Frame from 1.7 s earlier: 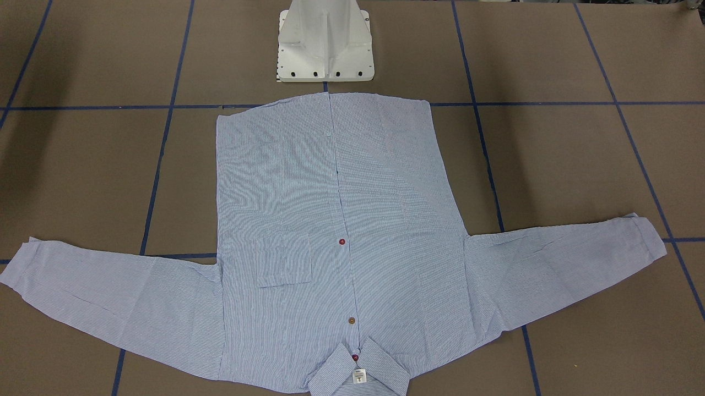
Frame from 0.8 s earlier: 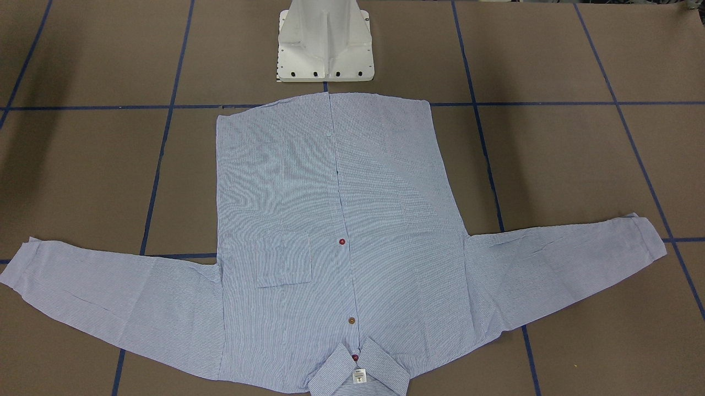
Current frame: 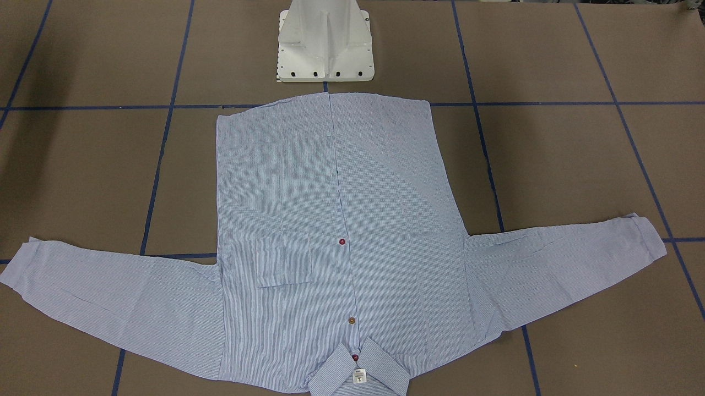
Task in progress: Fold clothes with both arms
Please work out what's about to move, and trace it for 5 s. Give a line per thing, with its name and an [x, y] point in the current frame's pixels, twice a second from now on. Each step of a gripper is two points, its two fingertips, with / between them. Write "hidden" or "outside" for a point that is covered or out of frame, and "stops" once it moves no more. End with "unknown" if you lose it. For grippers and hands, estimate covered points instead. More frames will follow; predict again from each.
light blue striped shirt: [336, 254] [336, 254] [336, 254] [336, 254] [336, 254] [336, 254] [337, 254] [339, 254] [341, 254] [355, 253] [366, 252]
robot's right gripper: outside outside outside [34, 232]/[0, 230] [45, 242]/[15, 239] [47, 249]/[20, 246] [41, 251]/[35, 250] [49, 246]/[48, 246] [82, 260]/[81, 260] [190, 272]/[189, 272] [299, 273]/[298, 273]

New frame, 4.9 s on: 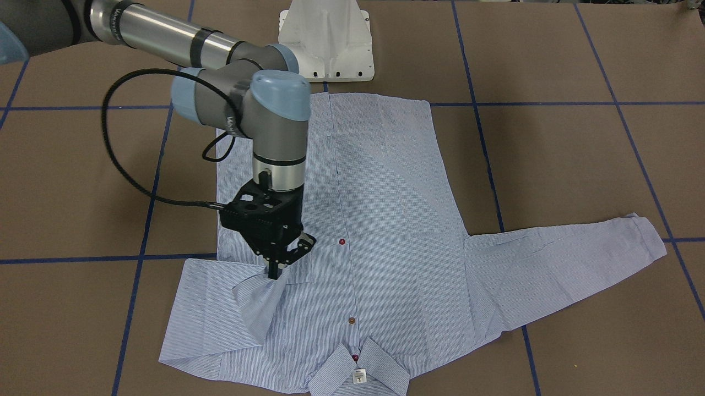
robot's left gripper: outside outside outside outside outside outside outside outside/[680, 203] [676, 219]/[643, 210] [664, 218]/[635, 211] [650, 225]/[622, 218]
robot's right gripper: [273, 276]/[271, 276] [354, 253]/[353, 253] [393, 239]/[392, 238] [416, 233]/[392, 228] [376, 255]/[333, 241] [267, 262]/[217, 255] [110, 221]/[52, 225] outside outside stops

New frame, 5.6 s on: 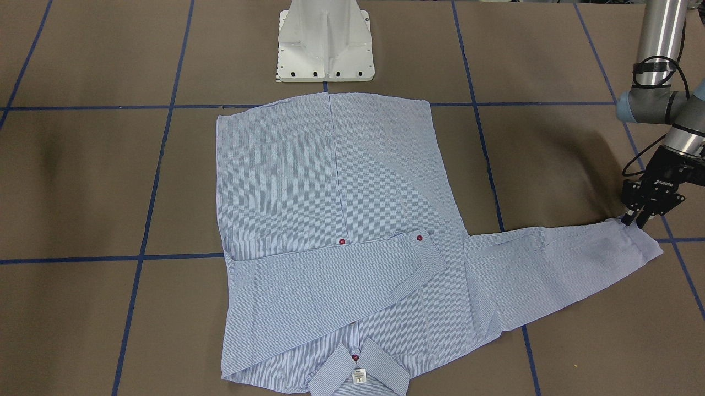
light blue striped shirt: [374, 249] [373, 249] [366, 248] [359, 247] [352, 245] [348, 245] stops
robot's left gripper: [638, 227]/[623, 224] [615, 213]/[615, 213] [598, 216]/[598, 216] [552, 239]/[552, 238] [417, 242]/[417, 241] [336, 223]/[335, 222] [312, 216]/[312, 215] [291, 209]/[291, 208] [292, 206]/[268, 200] [333, 180]/[292, 165] [370, 148]/[329, 131]
robot's right gripper: outside outside outside outside outside outside outside outside outside outside [90, 129]/[46, 130]

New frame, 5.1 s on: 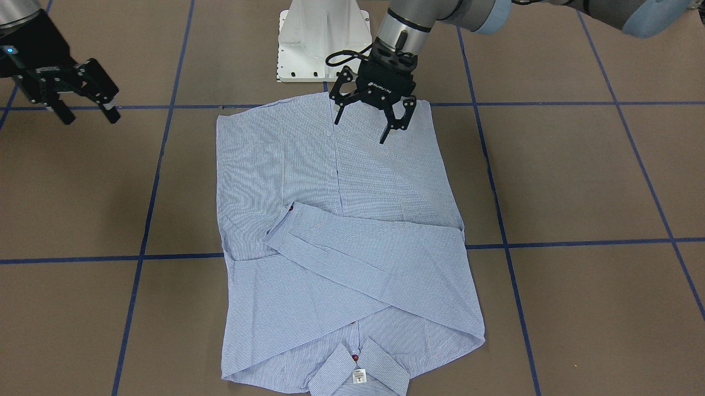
robot's left gripper: [382, 141]/[342, 123] [452, 120]/[413, 109] [451, 105]/[417, 102] [435, 97]/[415, 98] [431, 98]/[417, 99] [433, 102]/[418, 103] [430, 104]/[423, 105] [432, 108]/[426, 109] [433, 109]/[427, 110] [425, 111]/[418, 111] [424, 110]/[417, 110]
robot's right gripper: [120, 119]/[78, 119] [163, 86]/[125, 83] [175, 84]/[139, 81] stops

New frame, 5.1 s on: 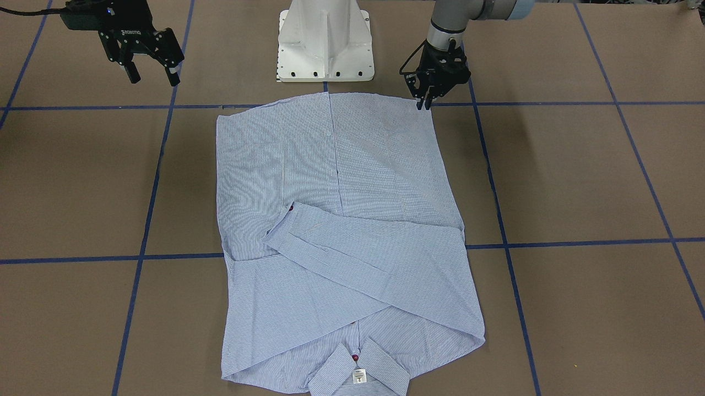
robot's right gripper: [176, 86]/[139, 83] [178, 89]/[141, 86] [179, 90]/[143, 87] [179, 90]/[143, 87] [179, 90]/[143, 88] [179, 91]/[142, 88] [185, 100]/[150, 99] [190, 115]/[163, 113] [212, 117]/[194, 116] [225, 119]/[209, 118] [225, 120]/[211, 118]

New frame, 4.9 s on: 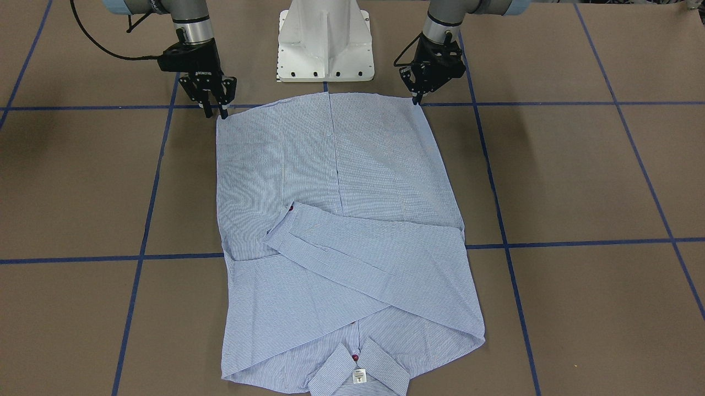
light blue striped shirt: [343, 244] [343, 244] [343, 244] [343, 244] [343, 244] [343, 244] [340, 228] [335, 190] [330, 152] [330, 165] [332, 203]
robot's left gripper: [416, 104]/[415, 104] [415, 103]/[415, 103] [415, 103]/[414, 103] [414, 102]/[414, 102] [414, 102]/[414, 102] [411, 102]/[411, 102] [408, 98]/[408, 98] [415, 63]/[415, 63] [442, 4]/[441, 4] [438, 97]/[438, 97] [457, 171]/[457, 171]
robot's right gripper: [225, 119]/[210, 118] [227, 120]/[212, 119] [227, 120]/[213, 119] [225, 122]/[213, 121] [235, 127]/[223, 126] [229, 129]/[229, 129] [226, 122]/[226, 122] [204, 64]/[203, 64] [187, 17]/[187, 17] [182, 68]/[181, 68] [176, 140]/[175, 140]

